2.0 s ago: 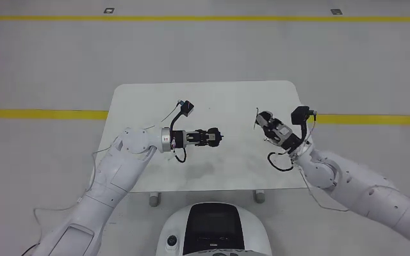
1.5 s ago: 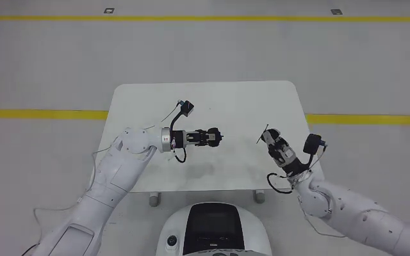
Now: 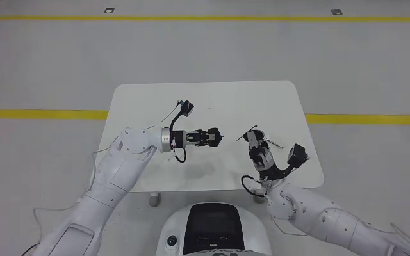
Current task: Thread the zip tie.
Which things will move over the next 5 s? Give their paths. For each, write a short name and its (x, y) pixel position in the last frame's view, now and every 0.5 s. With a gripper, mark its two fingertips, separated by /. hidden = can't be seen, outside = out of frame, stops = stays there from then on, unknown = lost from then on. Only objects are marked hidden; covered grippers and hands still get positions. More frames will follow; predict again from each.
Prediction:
black zip tie: (247, 132) (239, 130) (238, 132) (237, 131) (237, 132) (237, 132) (237, 131) (238, 130) (236, 130) stops
robot's right gripper: (249, 131)/(249, 130) (241, 127)/(241, 127) (241, 130)/(241, 130) (239, 129)/(239, 129) (239, 131)/(239, 130) (240, 132)/(240, 132) (239, 131)/(240, 131) (241, 129)/(241, 128) (238, 128)/(238, 128) stops

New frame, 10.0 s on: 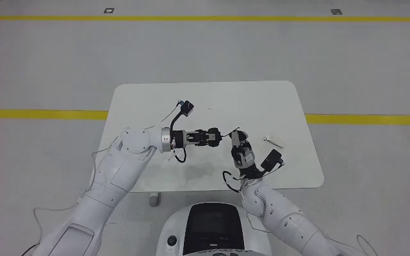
black zip tie: (230, 133) (230, 133) (228, 134) (226, 135) (224, 136) (223, 136) (222, 136) (222, 136) (223, 136) (228, 138) (234, 139)
small blue plastic piece: (221, 136) (221, 136) (221, 136) (221, 136) (221, 136) (221, 136) (221, 136) (221, 136) (221, 137) (225, 141) (231, 142)
robot's left gripper: (221, 137)/(221, 137) (221, 137)/(221, 137) (221, 137)/(221, 137) (221, 137)/(221, 137) (221, 137)/(221, 137) (221, 137)/(221, 137) (221, 137)/(221, 137) (221, 137)/(221, 137) (220, 135)/(220, 135) (222, 140)/(222, 139) (232, 142)/(232, 142)
robot's right gripper: (233, 130)/(233, 130) (235, 130)/(235, 130) (231, 131)/(232, 131) (229, 133)/(230, 132) (228, 133)/(229, 133) (233, 153)/(253, 133) (235, 153)/(264, 129) (234, 163)/(269, 136) (235, 160)/(271, 137) (238, 159)/(271, 134) (234, 152)/(266, 127)

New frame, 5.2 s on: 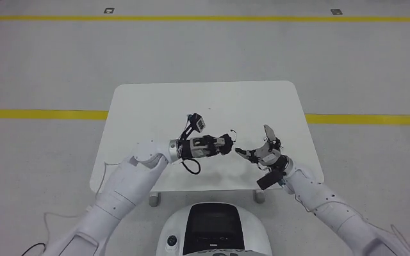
robot's right gripper: (234, 152)/(266, 126) (230, 156)/(263, 129) (233, 145)/(245, 133) (234, 142)/(237, 138) (232, 142)/(235, 140) (234, 141)/(235, 140) (238, 139)/(238, 139) (240, 137)/(241, 137) (242, 137)/(243, 136) (245, 136)/(245, 135) (246, 135)/(247, 135)

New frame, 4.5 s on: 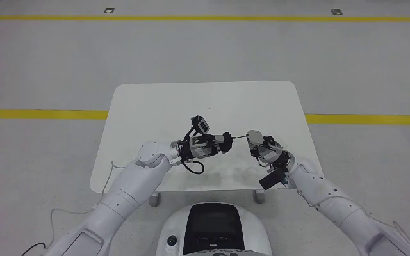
black zip tie: (242, 136) (243, 136) (244, 135) (245, 135) (241, 136) (238, 138) (235, 139) stops
robot's right gripper: (245, 136)/(245, 135) (246, 135)/(247, 135) (249, 134)/(249, 134) (251, 133)/(252, 132) (253, 131)/(254, 131) (245, 133)/(245, 133) (234, 153)/(247, 136) (229, 163)/(254, 128) (233, 169)/(250, 127) (231, 178)/(243, 134) (234, 168)/(247, 129)

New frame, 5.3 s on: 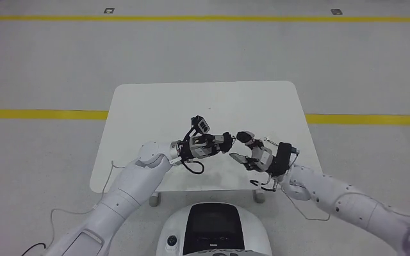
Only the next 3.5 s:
robot's right gripper: (230, 159)/(240, 132) (227, 151)/(232, 138) (226, 151)/(230, 140) (229, 145)/(229, 145) (228, 147)/(228, 147) (231, 148)/(231, 147) (255, 142)/(255, 141) (254, 155)/(269, 127)

